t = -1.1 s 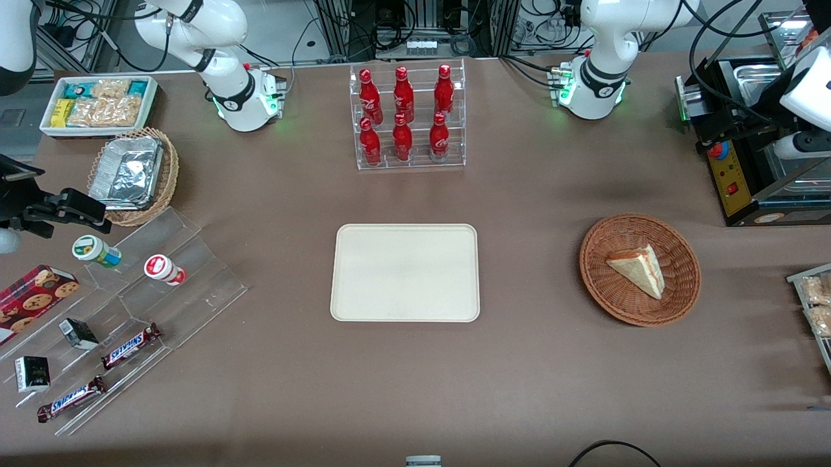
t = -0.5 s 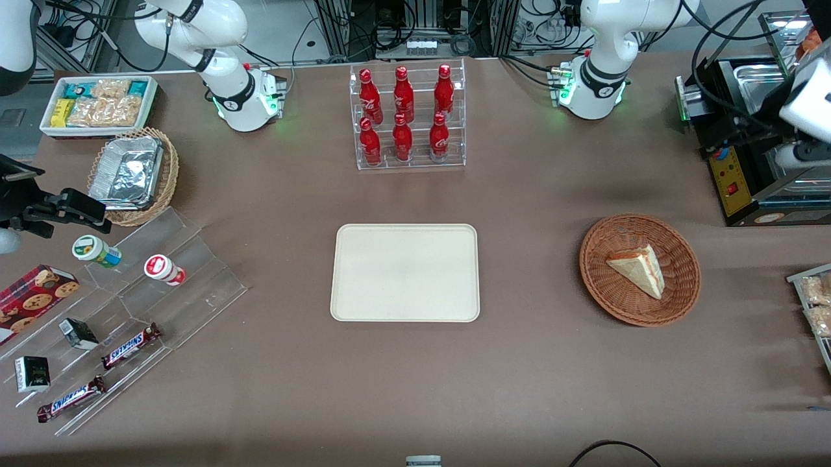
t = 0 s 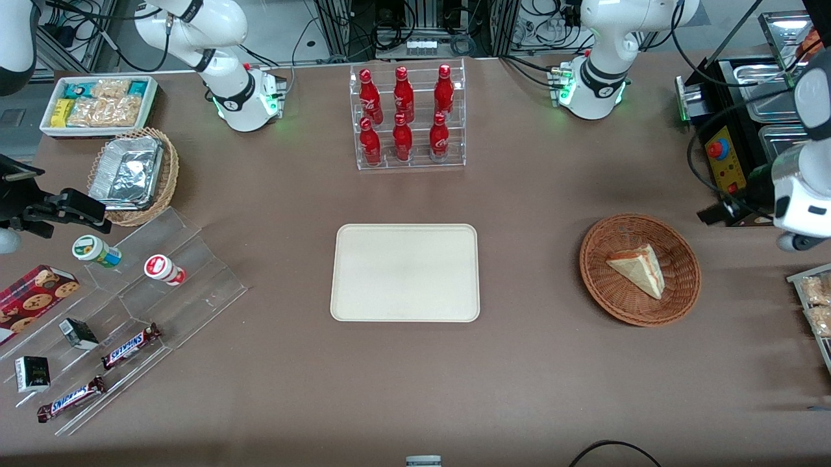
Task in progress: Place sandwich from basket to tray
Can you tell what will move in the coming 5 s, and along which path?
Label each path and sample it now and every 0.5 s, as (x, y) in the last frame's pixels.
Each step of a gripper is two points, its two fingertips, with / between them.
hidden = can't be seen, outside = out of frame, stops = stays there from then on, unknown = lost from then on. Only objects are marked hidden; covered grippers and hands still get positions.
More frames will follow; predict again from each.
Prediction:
triangular sandwich: (640, 270) (640, 270) (640, 270) (640, 270) (640, 270) (639, 270) (627, 263) (571, 249) (502, 257) (463, 269) (455, 275)
gripper: (702, 216)/(741, 194) (679, 256)/(698, 225) (654, 272)/(666, 240) (649, 271)/(660, 240) (638, 271)/(650, 240) (638, 266)/(644, 248) (626, 251)/(629, 246) (572, 225)/(577, 221) (489, 225)/(495, 223) (461, 247)/(467, 246) (454, 254)/(459, 253)

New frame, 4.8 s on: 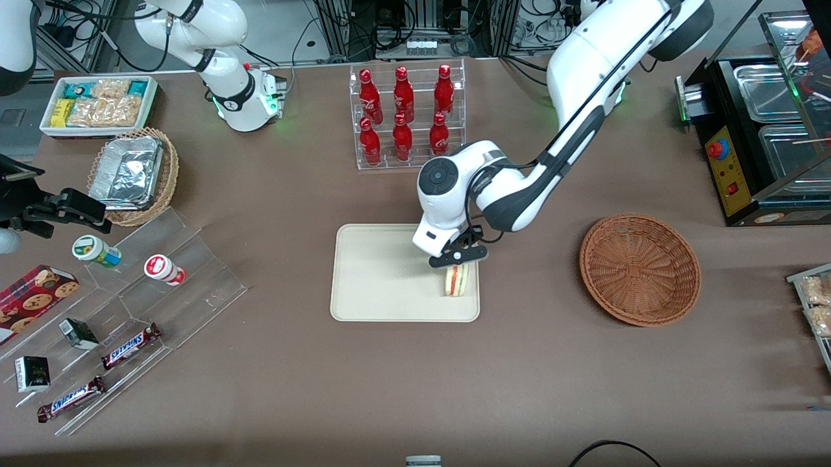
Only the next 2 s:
gripper: (455, 251)/(460, 250) (446, 257)/(458, 254) (456, 259)/(491, 245) (540, 229)/(584, 210) (618, 202)/(667, 186)

